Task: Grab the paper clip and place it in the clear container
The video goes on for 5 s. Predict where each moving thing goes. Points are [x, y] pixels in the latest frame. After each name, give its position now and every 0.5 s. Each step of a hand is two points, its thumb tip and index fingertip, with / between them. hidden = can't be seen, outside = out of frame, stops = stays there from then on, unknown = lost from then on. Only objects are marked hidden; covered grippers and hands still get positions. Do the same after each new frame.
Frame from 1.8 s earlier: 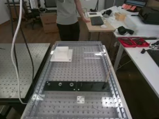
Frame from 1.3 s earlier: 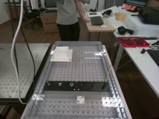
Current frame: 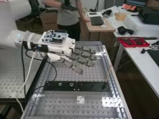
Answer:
five-fingered robot hand: [76, 53]/[95, 52] [75, 67]/[91, 68] [78, 82]/[88, 81] [81, 88]/[90, 86] [81, 90]/[89, 88] [83, 92]/[90, 90] [83, 94]/[90, 92] [83, 94]/[90, 93] [83, 94]/[90, 93] [82, 95]/[89, 94] [82, 96]/[88, 95]
human hand in black glove on the left: [73, 8]/[77, 9] [75, 13]/[79, 14] [76, 19]/[80, 19] [76, 21]/[79, 21] [79, 21]/[82, 22] [79, 22]/[82, 23] [79, 23]/[82, 24] [79, 23]/[82, 24] stops

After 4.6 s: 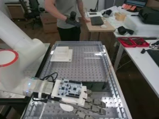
five-fingered robot hand: [82, 96]/[89, 94] [82, 96]/[88, 95] [82, 95]/[88, 94] [83, 80]/[89, 78] [86, 50]/[90, 46] [94, 39]/[97, 35] [99, 43]/[102, 41] [99, 48]/[102, 46] [97, 46]/[107, 44] [93, 33]/[107, 30] [84, 28]/[104, 24]
human hand in black glove on the left: [78, 24]/[81, 25] [79, 24]/[82, 25] [77, 22]/[81, 23] [78, 17]/[81, 17] [80, 8]/[84, 7] [82, 10]/[86, 9] [84, 13]/[87, 13] [84, 15]/[87, 14] [83, 12]/[87, 11] [80, 4]/[84, 3] outside
bare human hand on the right: [85, 22]/[90, 22] [85, 22]/[90, 22] [85, 22]/[90, 22] [85, 22]/[90, 22] [85, 22]/[90, 22] [85, 22]/[90, 22] [85, 22]/[90, 22] [85, 22]/[90, 22] [85, 22]/[90, 22] [90, 22]/[95, 21] [90, 21]/[95, 20]

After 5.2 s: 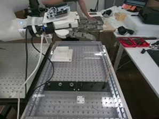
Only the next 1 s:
five-fingered robot hand: [81, 26]/[102, 23] [79, 28]/[100, 26] [76, 28]/[96, 25]
bare human hand on the right: [90, 21]/[95, 20] [89, 21]/[94, 20] [79, 21]/[82, 21]

